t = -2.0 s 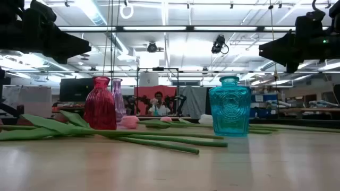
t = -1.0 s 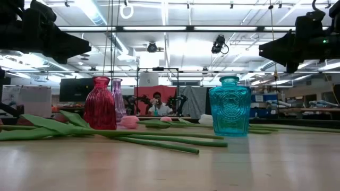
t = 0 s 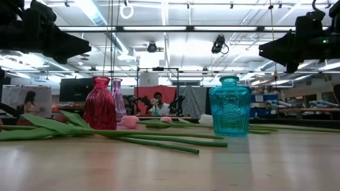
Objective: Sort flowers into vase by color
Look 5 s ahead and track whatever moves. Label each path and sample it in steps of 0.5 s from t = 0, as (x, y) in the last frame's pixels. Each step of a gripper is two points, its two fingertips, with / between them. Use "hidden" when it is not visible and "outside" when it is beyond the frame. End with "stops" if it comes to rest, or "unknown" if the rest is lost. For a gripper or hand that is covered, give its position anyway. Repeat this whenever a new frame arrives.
white tulip: (242, 124) (242, 124) (242, 124) (242, 124) (242, 124) (242, 124) (242, 124) (242, 124) (242, 118) (208, 43) (205, 19)
robot's left gripper: (91, 49)/(88, 44) (91, 49)/(88, 44) (89, 27)/(87, 19) (85, 13)/(82, 4) (83, 15)/(83, 7) (91, 23)/(90, 14) (105, 32)/(107, 24) (106, 30)/(108, 23) (109, 18)/(110, 12) (110, 21)/(112, 16) (110, 22)/(112, 18)
robot's right gripper: (259, 49)/(259, 55) (259, 49)/(259, 55) (263, 29)/(261, 39) (261, 32)/(259, 43) (255, 58)/(256, 67) (258, 98)/(261, 101) (259, 117)/(258, 117) (256, 130)/(256, 128) (248, 118)/(248, 118) (207, 29)/(207, 30) outside

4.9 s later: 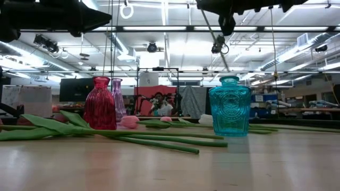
white tulip: (205, 18) (208, 22) (218, 36) (236, 62) (237, 62) (235, 62) stops
white tulip: (263, 126) (263, 126) (263, 126) (263, 126) (263, 126) (263, 126) (263, 126) (263, 126) (260, 77) (269, 15) (257, 2)
teal glass vase: (230, 107) (230, 107) (233, 107) (241, 108) stops
robot's left gripper: (110, 21)/(112, 17) (109, 21)/(112, 17) (109, 21)/(111, 18) (110, 25)/(112, 20) (110, 28)/(113, 23) stops
robot's right gripper: (197, 2)/(197, 2) (194, 7)/(194, 7) (218, 19)/(218, 19) (232, 45)/(227, 53) (259, 58)/(250, 73) (275, 102)/(271, 104) (268, 128)/(266, 127) (263, 131)/(263, 131) (254, 74)/(254, 75) outside outside

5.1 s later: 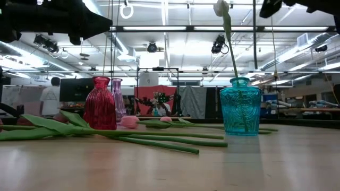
white tulip: (254, 2) (237, 6) (236, 32) (236, 48) (238, 57) (239, 61) stops
robot's left gripper: (110, 28)/(113, 23) (111, 28)/(113, 23) (111, 28)/(113, 23) (111, 28)/(113, 23) (111, 28)/(113, 23) (128, 37)/(131, 31) (134, 12)/(129, 1) (99, 48)/(89, 27) (84, 106)/(98, 86) (79, 112)/(83, 107) (67, 130)/(58, 133)
robot's right gripper: outside outside (227, 17)/(226, 19) (235, 38)/(231, 45) (259, 81)/(254, 85) (271, 105)/(272, 107) (264, 106)/(266, 107) (259, 98)/(261, 100) (252, 90)/(253, 91) (249, 87)/(249, 88) (246, 79)/(246, 81)

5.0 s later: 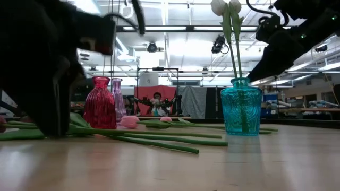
red tulip: (94, 130) (94, 130) (102, 118) (118, 88) (134, 57) (143, 44) (146, 41) (158, 60) (159, 31) hidden hidden
robot's left gripper: (67, 130)/(58, 133) (76, 120)/(65, 127) (69, 134)/(66, 135) (84, 68)/(83, 68) (121, 62)/(120, 62) (140, 47)/(139, 47) (143, 45)/(142, 45) (164, 27)/(163, 26) (182, 31)/(184, 26) (192, 6)/outside outside
robot's right gripper: (246, 79)/(246, 81) (252, 83)/(251, 86) (268, 70)/(263, 77) (287, 2)/(274, 18) (252, 15)/(243, 25) (238, 32)/(232, 38) (238, 38)/(238, 39) (240, 51)/(240, 52) (236, 22)/(236, 22) outside outside

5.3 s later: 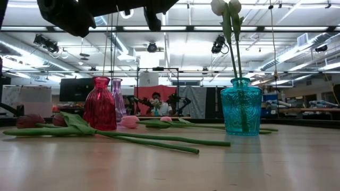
red tulip: hidden hidden hidden hidden (117, 13) (108, 26) (109, 44) (114, 64) (114, 72) stops
robot's left gripper: outside outside outside outside (124, 4)/(124, 4) (110, 26)/(110, 26) (108, 35)/(108, 35) (112, 52)/(114, 51) (102, 51)/(105, 48) (96, 42)/(95, 35) (95, 26)/(91, 12)
robot's right gripper: outside outside outside outside outside/(264, 10) (268, 6)/(260, 19) stops

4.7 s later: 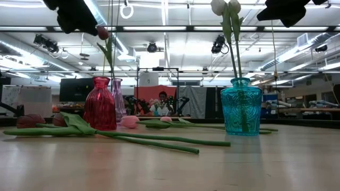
red tulip: (113, 133) (113, 133) (113, 133) (113, 133) (115, 127) (119, 111) (122, 95) (135, 78) (145, 64) (150, 52) (154, 39)
robot's left gripper: (98, 34)/(96, 25) (95, 20)/(89, 1) (114, 67)/(108, 62) (100, 114)/(93, 120) (103, 128)/(97, 133) (105, 130)/(98, 137) (105, 120)/(104, 120) (134, 73)/(134, 73) (148, 57)/(148, 57) (151, 52)/(150, 53) (169, 11)/(169, 7)
robot's right gripper: (267, 5)/(259, 18) (266, 6)/(258, 19) (257, 23)/(248, 33) (255, 18)/(244, 30) (255, 14)/(244, 27) (255, 14)/(244, 27) (254, 16)/(244, 29) (245, 31)/(234, 40) (237, 42)/(231, 47) (233, 47)/(232, 47) (225, 30)/(225, 30)

